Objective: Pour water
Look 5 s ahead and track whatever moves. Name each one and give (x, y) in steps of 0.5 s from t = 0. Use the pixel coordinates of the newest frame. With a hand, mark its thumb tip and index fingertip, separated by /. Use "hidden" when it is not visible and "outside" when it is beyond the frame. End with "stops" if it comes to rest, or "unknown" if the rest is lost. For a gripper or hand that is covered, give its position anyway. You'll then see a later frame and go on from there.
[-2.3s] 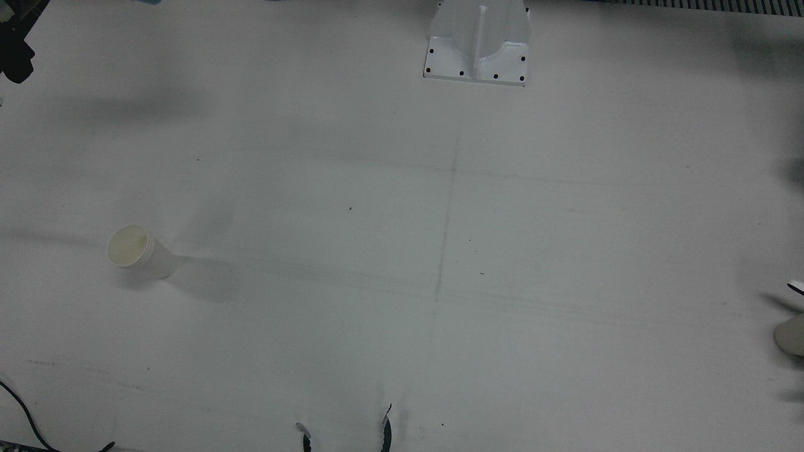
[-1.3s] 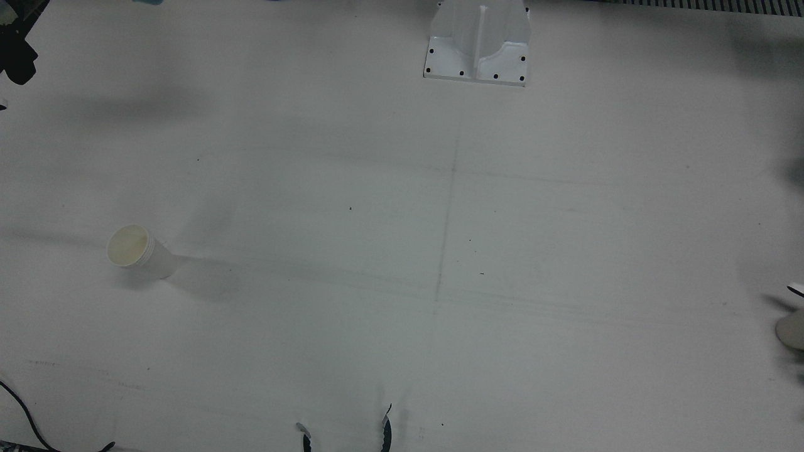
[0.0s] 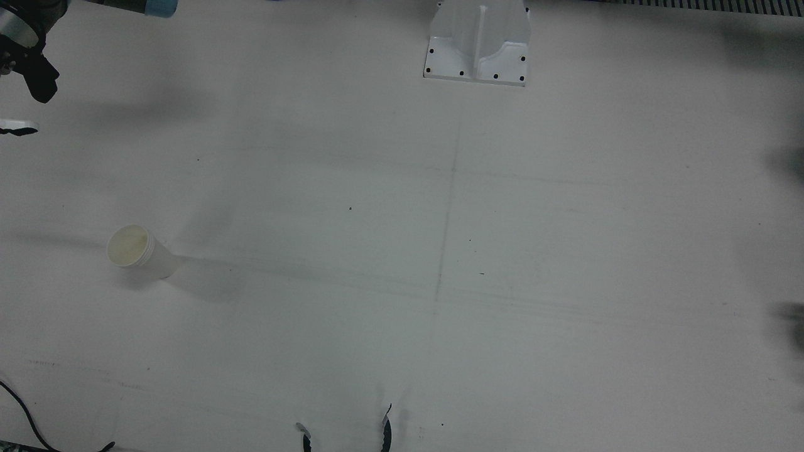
white stacked paper cups: (139, 251) (139, 251) (139, 251) (139, 251) (139, 251) (139, 251) (140, 251) (143, 252) (147, 252) (151, 250) (144, 231)
left robot hand: (38, 129)/(0, 207) (108, 201)/(37, 288) (132, 223)/(46, 313) (127, 215)/(38, 307) (135, 213)/(47, 303) (152, 215)/(67, 302) (168, 217)/(90, 301) (185, 221)/(119, 300) (192, 234)/(146, 290) (188, 254)/(169, 270) (181, 241)/(160, 257)

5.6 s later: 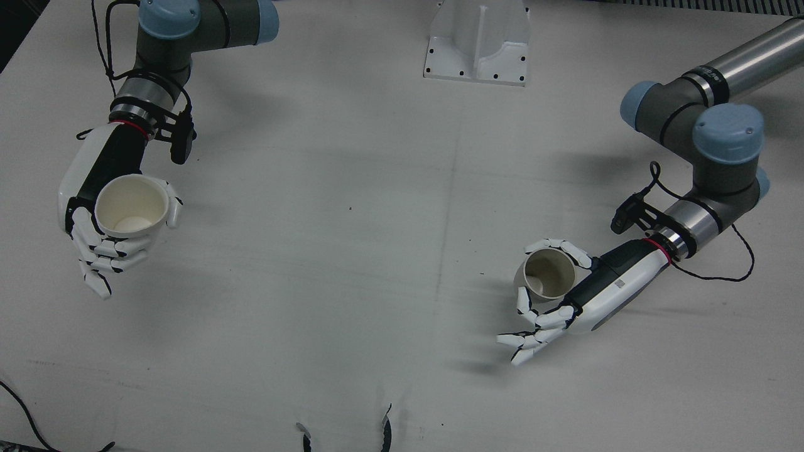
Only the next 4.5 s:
white stacked paper cups: (134, 208) (257, 160) (379, 112) (391, 114) (396, 119) (371, 122) (303, 123) (237, 134) (181, 204) (143, 252)
beige paper cup: (545, 276) (490, 240) (434, 203) (437, 206) (444, 211) (484, 232) (571, 275) (644, 311) hidden hidden
left robot hand: (172, 225)/(149, 242) (285, 166)/(278, 193) (398, 108)/(406, 143) (410, 108)/(420, 146) (415, 113)/(428, 151) (390, 122)/(399, 157) (323, 137)/(322, 163) (258, 160)/(248, 177) (210, 224)/(194, 240) (177, 269)/(157, 284)
right robot hand: (526, 250)/(521, 290) (479, 212)/(464, 250) (431, 174)/(408, 211) (435, 176)/(411, 214) (442, 181)/(417, 219) (478, 202)/(459, 243) (553, 246)/(548, 291) (617, 284)/(624, 331) outside outside

